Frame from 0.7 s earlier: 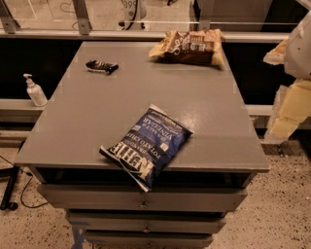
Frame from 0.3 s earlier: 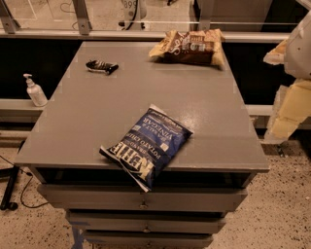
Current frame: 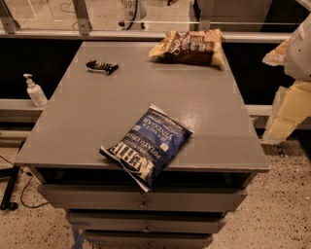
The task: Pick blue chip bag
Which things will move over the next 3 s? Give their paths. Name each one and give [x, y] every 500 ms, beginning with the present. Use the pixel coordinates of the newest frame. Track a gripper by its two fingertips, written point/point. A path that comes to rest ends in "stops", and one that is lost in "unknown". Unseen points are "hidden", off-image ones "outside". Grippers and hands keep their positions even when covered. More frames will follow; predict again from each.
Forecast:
blue chip bag: [148, 145] [148, 145] [148, 145] [148, 145] [148, 145] [145, 141] [150, 138]
robot gripper: [264, 60]/[269, 141] [229, 76]/[234, 147] [201, 90]/[207, 153] [181, 103]/[187, 158] [171, 113]/[175, 158] [170, 118]/[169, 144] [174, 118]/[173, 127]

